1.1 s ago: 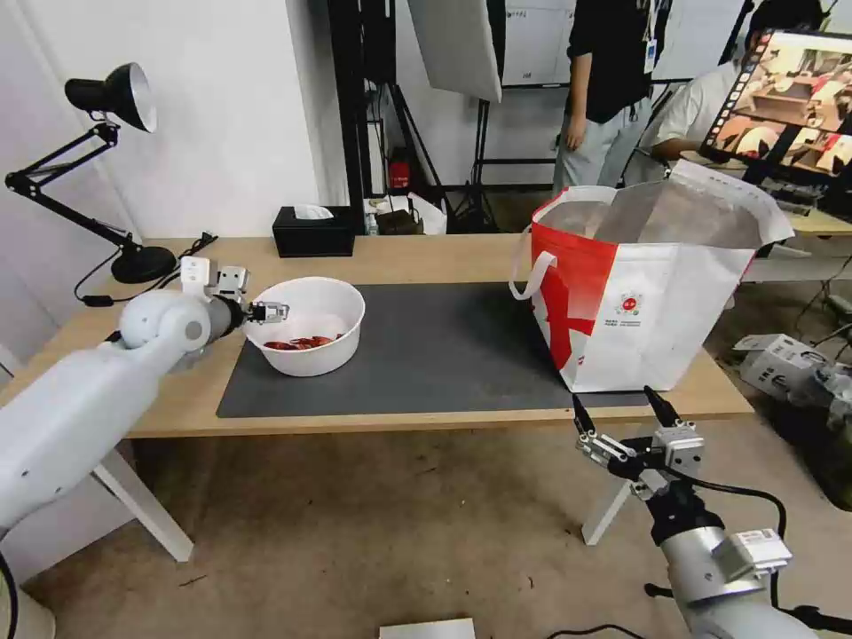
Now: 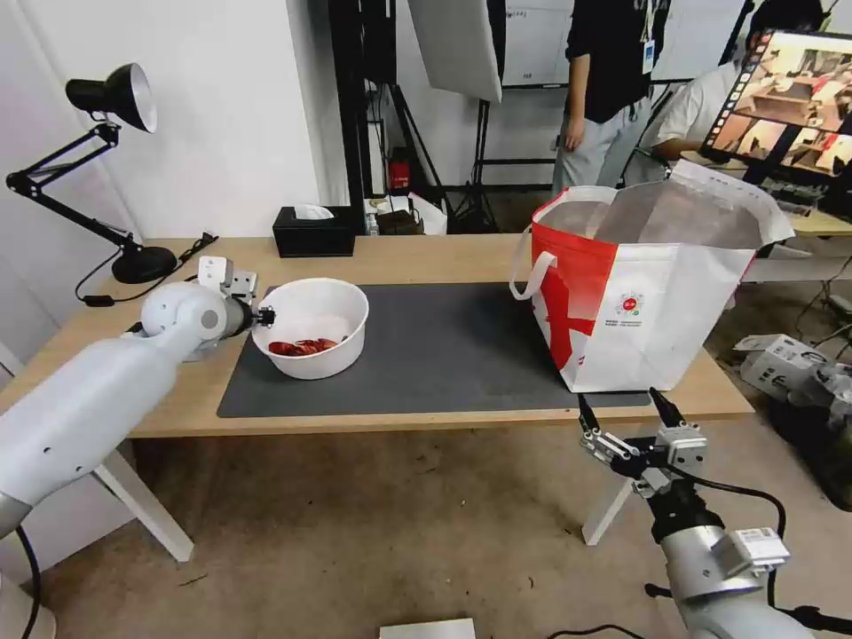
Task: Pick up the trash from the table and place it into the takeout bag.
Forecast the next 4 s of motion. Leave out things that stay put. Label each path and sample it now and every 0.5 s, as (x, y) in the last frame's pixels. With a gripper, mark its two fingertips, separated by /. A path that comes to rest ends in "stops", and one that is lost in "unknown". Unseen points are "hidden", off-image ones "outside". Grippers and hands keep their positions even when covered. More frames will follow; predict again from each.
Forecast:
white plastic bowl with red crayfish shells: (310, 327) (402, 262) (493, 196) (612, 136) (633, 165) hidden hidden hidden hidden
robot's left gripper: (272, 312)/(273, 312) (297, 275)/(297, 275) (422, 169)/(422, 169) (537, 109)/(537, 109) (569, 126)/(569, 126) (587, 174)/(587, 174) (578, 171)/(608, 177) (524, 120)/(596, 122) (295, 244)/(364, 252)
robot's right gripper: (653, 392)/(582, 396) (653, 396)/(582, 401) (662, 396)/(590, 400) (660, 392)/(587, 397) (662, 391)/(588, 396) (663, 392)/(590, 396) (662, 395)/(590, 397) (669, 389)/(595, 390) (676, 380)/(598, 382)

